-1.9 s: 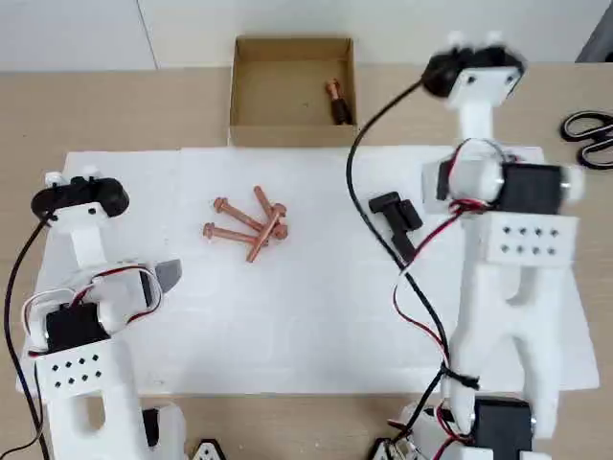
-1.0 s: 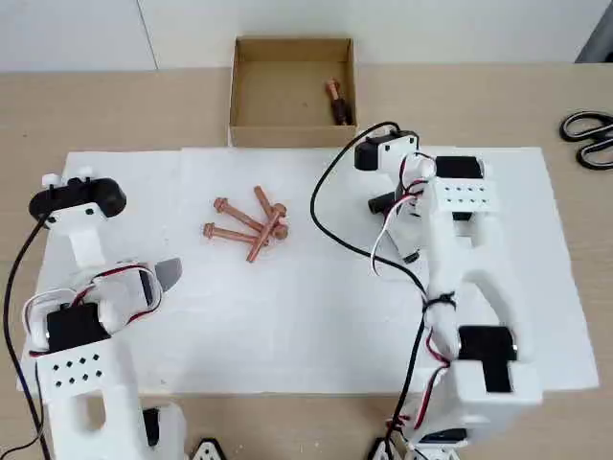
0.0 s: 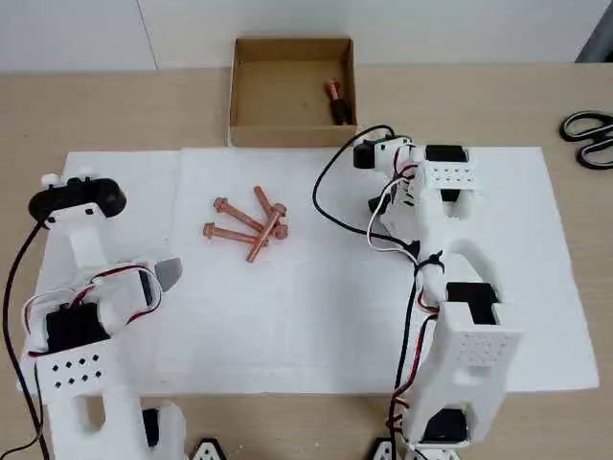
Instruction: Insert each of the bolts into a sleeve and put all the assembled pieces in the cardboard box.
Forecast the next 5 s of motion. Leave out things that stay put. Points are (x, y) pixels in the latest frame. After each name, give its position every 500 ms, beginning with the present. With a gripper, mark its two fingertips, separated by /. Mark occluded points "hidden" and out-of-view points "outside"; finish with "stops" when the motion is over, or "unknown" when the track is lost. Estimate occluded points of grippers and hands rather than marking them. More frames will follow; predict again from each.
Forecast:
left gripper: (177, 259)/(181, 263) (183, 252)/(187, 256) (219, 235)/(223, 238) (262, 216)/(267, 218) (260, 210)/(270, 213) (252, 203)/(276, 208) (254, 205)/(280, 211) (256, 206)/(284, 213) (258, 207)/(284, 214) (261, 208)/(282, 214) (266, 209)/(281, 214)
right gripper: (395, 247)/(416, 238) (392, 231)/(410, 223) (387, 223)/(406, 215) stops

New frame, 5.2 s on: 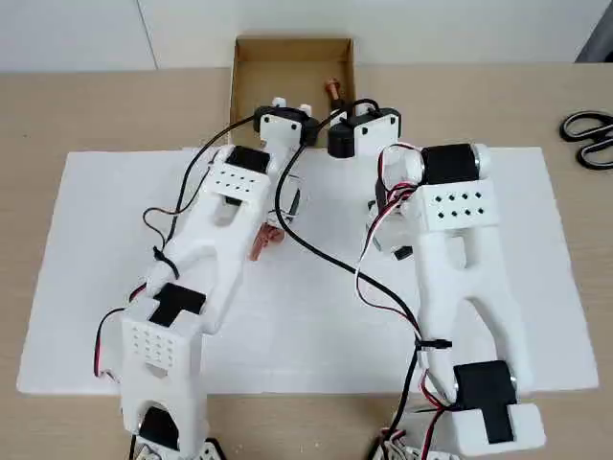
copper bolt: (266, 230) (261, 201) (247, 212) (245, 265) (241, 281) (237, 285) (233, 287) (233, 287) (232, 287) (225, 286) (216, 279)
left gripper: (269, 210)/(282, 214) (261, 182)/(274, 186) (247, 191)/(260, 195) (243, 245)/(256, 248) (239, 261)/(251, 264) (233, 265)/(246, 267) (230, 267)/(242, 269) (229, 266)/(241, 268) (228, 265)/(240, 267) (221, 263)/(235, 265) (213, 253)/(226, 256)
right gripper: (384, 226)/(404, 218) (384, 218)/(404, 211) (396, 214)/(417, 203) (398, 217)/(420, 206) stops

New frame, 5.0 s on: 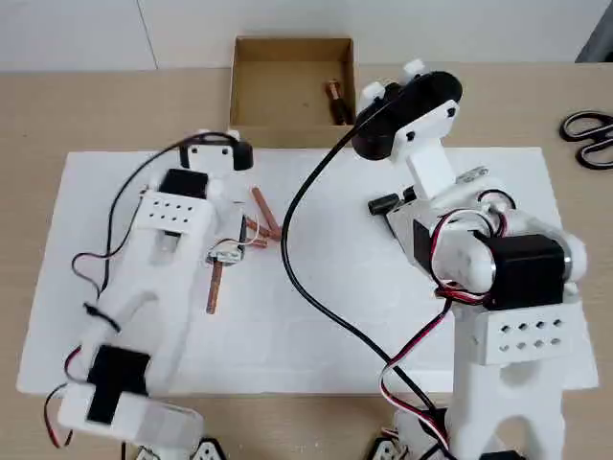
copper bolt: (216, 279) (202, 238) (212, 202) (231, 194) (262, 187) (282, 198) (295, 209) (300, 216) (303, 223) (306, 235) (310, 250)
left gripper: (213, 253)/(226, 256) (196, 211)/(211, 213) (205, 181)/(221, 184) (224, 174)/(242, 178) (257, 170)/(275, 174) (278, 182)/(295, 187) (290, 194)/(307, 199) (295, 200)/(312, 205) (298, 207)/(315, 212) (300, 218)/(316, 225) (302, 231)/(319, 242)
right gripper: (397, 218)/(420, 207) (415, 225)/(441, 212) (399, 239)/(423, 228) (365, 233)/(387, 224) (326, 257)/(346, 246) (317, 263)/(336, 252) (311, 267)/(330, 256) stops

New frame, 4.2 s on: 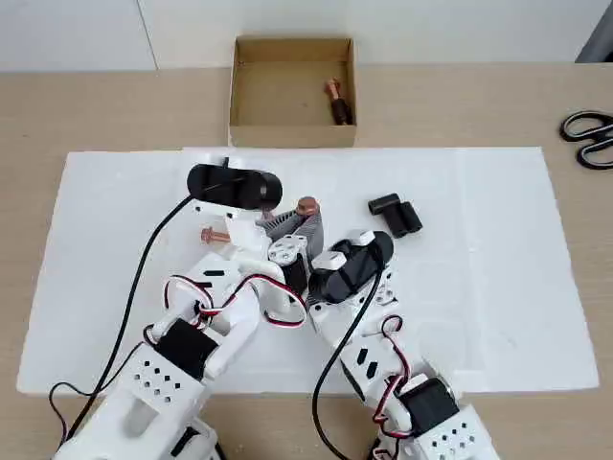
copper bolt: (304, 226) (307, 241) (311, 256) (315, 270) hidden hidden hidden hidden hidden hidden hidden
left gripper: (298, 211)/(315, 216) (301, 224)/(317, 232) (304, 236)/(320, 248) (306, 249)/(322, 264) (256, 239)/(268, 248) (205, 228)/(214, 231) (185, 227)/(193, 227) (173, 227)/(180, 226) (164, 228)/(172, 227) (171, 230)/(178, 228) (177, 231)/(185, 230)
right gripper: (310, 268)/(329, 257) (311, 269)/(330, 258) (311, 270)/(330, 259) (311, 271)/(330, 260) (325, 266)/(345, 255) (339, 261)/(359, 251) (335, 207)/(354, 199) (327, 140)/(343, 134) (319, 89)/(335, 84) (315, 97)/(332, 92) (310, 106)/(328, 101)

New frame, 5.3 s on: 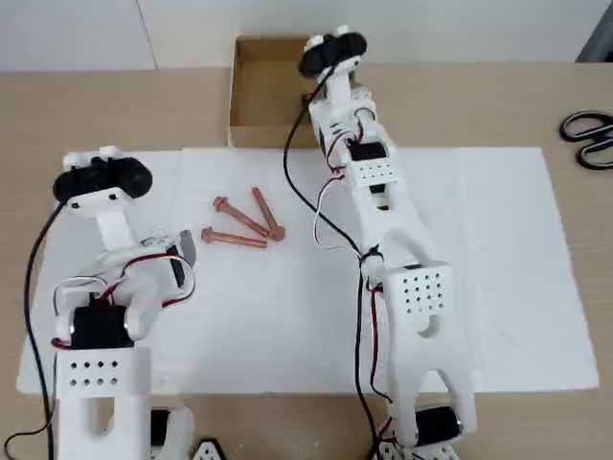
black sleeve: hidden hidden (396, 221) (396, 221) (396, 221) (396, 221) (396, 221) (393, 222) (387, 225) (381, 227) (338, 242)
right gripper: (307, 111)/(327, 105) (349, 96)/(368, 91) (391, 81)/(410, 77) (435, 45)/(458, 44) (452, 69)/(477, 68) (423, 160)/(447, 155) (402, 207)/(425, 200) (399, 214)/(422, 206) (398, 215)/(420, 207) stops

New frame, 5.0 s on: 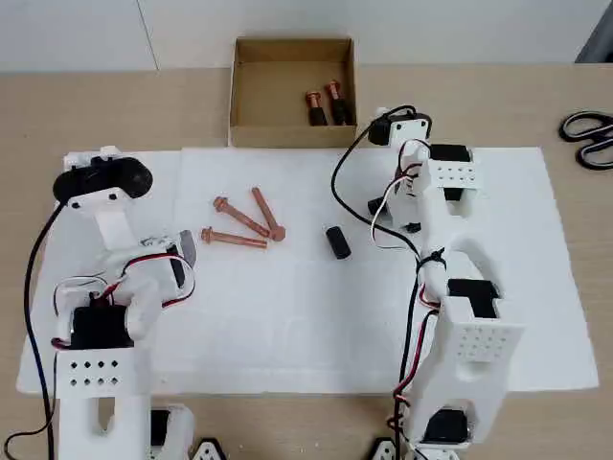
copper bolt: (240, 217) (240, 217) (240, 217) (240, 217) (240, 217) (240, 217) (240, 217) (236, 224) (230, 202) (214, 175) (205, 190)
copper bolt: (234, 238) (234, 238) (234, 238) (234, 238) (234, 238) (234, 238) (234, 238) (221, 251) stops
left gripper: (181, 232)/(189, 231) (181, 232)/(189, 231) (182, 234)/(190, 233) (188, 229)/(195, 227) (203, 210)/(218, 201) (214, 215)/(237, 198) (215, 219)/(236, 201) (217, 217)/(230, 207) (215, 190)/(226, 183) (204, 157)/(216, 153) (195, 155)/(209, 152)
right gripper: (399, 217)/(417, 209) (402, 202)/(420, 195) (396, 188)/(414, 181) (381, 179)/(400, 172) (378, 178)/(397, 171) (378, 178)/(397, 171) (378, 182)/(397, 174) (378, 183)/(397, 175) (378, 183)/(397, 175) (381, 180)/(401, 172) (404, 214)/(428, 205)

